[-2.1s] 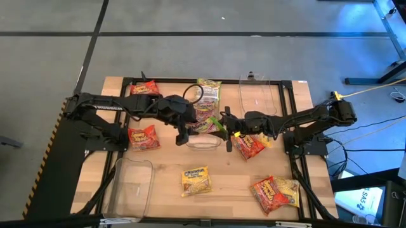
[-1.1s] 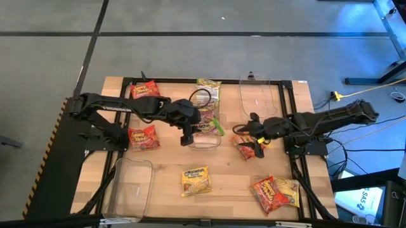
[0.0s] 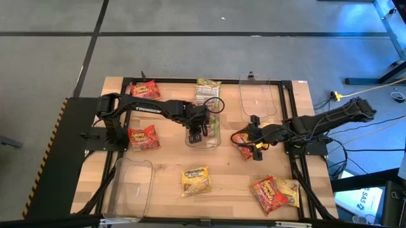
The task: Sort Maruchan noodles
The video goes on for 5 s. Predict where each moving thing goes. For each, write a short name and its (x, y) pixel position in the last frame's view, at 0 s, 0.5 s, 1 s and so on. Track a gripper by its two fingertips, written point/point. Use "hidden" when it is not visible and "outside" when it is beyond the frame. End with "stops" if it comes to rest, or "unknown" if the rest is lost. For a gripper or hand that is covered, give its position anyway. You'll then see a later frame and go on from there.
yellow noodle packet: (261, 135) (261, 135) (261, 135) (261, 135) (261, 135) (261, 135) (261, 135) (258, 136) (256, 136) (253, 137) (252, 137)
robot's left gripper: (199, 125)/(200, 130) (197, 121)/(198, 128) (203, 140)/(203, 149) (207, 158)/(207, 167) (208, 155)/(208, 164) (209, 153)/(209, 162) (209, 153)/(209, 162) (208, 157)/(208, 166) stops
robot's right gripper: (237, 145)/(237, 134) (236, 144)/(236, 133) (240, 150)/(239, 139) (249, 166)/(247, 155) (257, 147)/(258, 138) (259, 136)/(264, 130) (251, 139)/(256, 133) (246, 146)/(250, 140) (246, 144)/(246, 144) (244, 141)/(244, 141) (244, 143)/(246, 139)

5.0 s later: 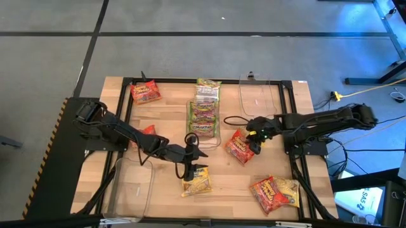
red noodle packet: (240, 147) (240, 148) (235, 154) (233, 156) stops
yellow noodle packet: (252, 137) (251, 138) (248, 140) (244, 141) (243, 142) (241, 140) stops
robot's left gripper: (208, 157)/(208, 166) (208, 157)/(208, 166) (208, 157)/(208, 166) (208, 157)/(208, 166) (208, 157)/(208, 166) (209, 158)/(209, 167) (219, 165)/(220, 174) (230, 169)/(233, 178) (233, 166)/(237, 173) (232, 165)/(236, 173) (230, 170)/(233, 178)
robot's right gripper: (244, 143)/(246, 139) (239, 151)/(243, 142) (238, 154)/(240, 147) (235, 157)/(236, 152) (235, 152)/(235, 152) (236, 152)/(236, 151) (238, 154)/(238, 146) (244, 162)/(243, 150) (247, 156)/(247, 145) (242, 155)/(243, 145) (242, 175)/(240, 165)

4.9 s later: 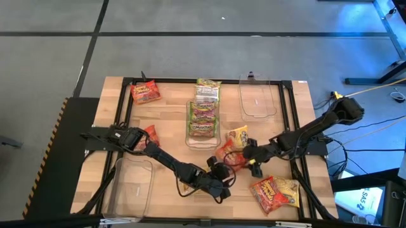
red noodle packet: (232, 155) (230, 159) (228, 164) (229, 166) (230, 168) (232, 170) (235, 172) (234, 171) (236, 173) (235, 171) (235, 168)
robot's left gripper: (230, 170)/(234, 177) (227, 171)/(231, 178) (221, 174)/(223, 183) (218, 169)/(221, 177) (220, 170)/(222, 178) (221, 170)/(223, 178) (222, 169)/(224, 177) (224, 174)/(225, 182) (223, 171)/(225, 178) (223, 174)/(225, 181) (223, 176)/(224, 183)
robot's right gripper: (241, 169)/(240, 159) (242, 172)/(241, 162) (244, 167)/(245, 158) (238, 165)/(242, 157) (234, 172)/(237, 163) (234, 174)/(237, 167) (236, 177)/(240, 170) (236, 176)/(239, 170) (245, 178)/(248, 173) (239, 168)/(243, 162) (247, 165)/(250, 159)

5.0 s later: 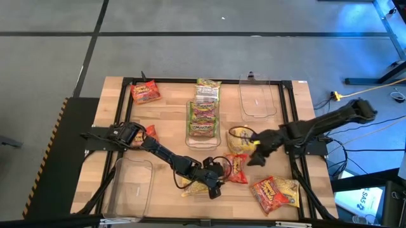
red noodle packet: (235, 168) (235, 168) (236, 167) (236, 166) (236, 166) (236, 166) (235, 169) (235, 170) (239, 158) (250, 114) (254, 82)
robot's left gripper: (223, 176)/(224, 183) (223, 175)/(225, 182) (223, 173)/(225, 180) (226, 168)/(228, 175) (228, 170)/(230, 178) (229, 172)/(231, 179) (235, 182)/(235, 191) (231, 180)/(231, 189) (222, 178)/(223, 187) stops
robot's right gripper: (247, 165)/(250, 159) (246, 169)/(251, 163) (239, 172)/(244, 164) (233, 169)/(239, 161) (230, 170)/(234, 160) (231, 172)/(234, 162) (233, 174)/(234, 165) (233, 173)/(233, 168) (239, 158)/(239, 155) (251, 111)/(252, 108) (257, 85)/(257, 82)

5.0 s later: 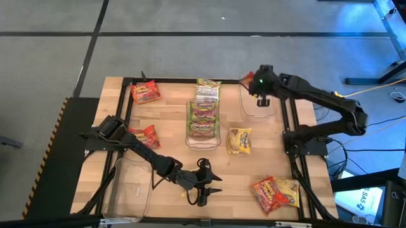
robot's left gripper: (222, 181)/(222, 190) (223, 180)/(223, 189) (224, 178)/(224, 187) (224, 178)/(224, 188) (225, 180)/(224, 189) (225, 181)/(224, 190) (225, 180)/(224, 189) (227, 178)/(226, 187) (231, 179)/(230, 189) stops
robot's right gripper: (257, 85)/(257, 82) (256, 81)/(256, 79) (255, 85)/(255, 83) (253, 89)/(253, 86) (256, 85)/(255, 78) (258, 82)/(258, 74) (252, 93)/(254, 84) (253, 157)/(250, 148) (269, 192)/(266, 185) (282, 186)/(281, 180) (259, 182)/(259, 172)

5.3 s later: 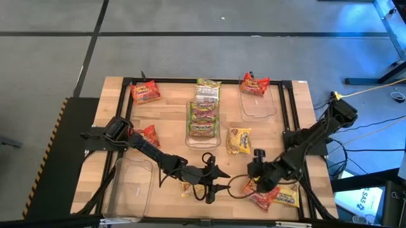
red noodle packet: (261, 193) (259, 192) (246, 176) (241, 170) stops
robot's right gripper: (248, 178)/(248, 168) (264, 198)/(261, 191) (240, 171)/(240, 166) (252, 165)/(252, 160) (251, 167)/(252, 159) (248, 167)/(249, 159) (242, 168)/(244, 161) (236, 170)/(239, 163) (235, 170)/(236, 165) (236, 172)/(236, 168) (240, 165)/(240, 160)

